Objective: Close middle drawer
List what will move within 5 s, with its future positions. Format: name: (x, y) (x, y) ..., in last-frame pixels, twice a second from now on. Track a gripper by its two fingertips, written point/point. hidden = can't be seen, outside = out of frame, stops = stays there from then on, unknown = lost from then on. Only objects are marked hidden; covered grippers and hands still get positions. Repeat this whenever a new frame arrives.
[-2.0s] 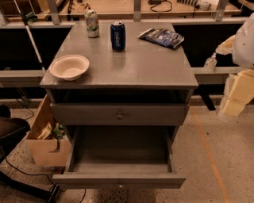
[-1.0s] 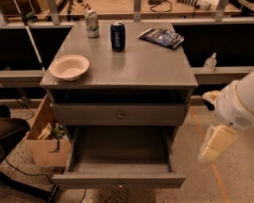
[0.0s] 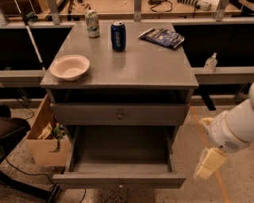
robot gripper: (200, 122)/(197, 178) (189, 149)/(190, 200) (186, 154)/(188, 201) (176, 168)/(178, 201) (166, 182)/(168, 201) (165, 193)/(166, 200) (163, 194)/(165, 200) (155, 201)/(156, 201) (148, 201)/(149, 201) (143, 200)/(144, 201) (140, 195)/(141, 199)

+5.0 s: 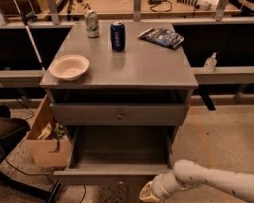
grey wooden drawer with knob: (120, 155) (120, 149) (120, 146) (120, 144) (121, 142) (121, 137) (121, 137) (121, 136) (121, 133) (121, 133) (121, 131)
robot gripper: (140, 195)/(141, 199) (137, 188)/(138, 191) (134, 181)/(135, 184) (132, 176)/(134, 179) (132, 172)/(133, 176) (130, 164)/(132, 167) (131, 164)/(133, 167) (136, 159)/(138, 162) (140, 154)/(140, 157) (139, 153)/(139, 157) (139, 151)/(140, 154)

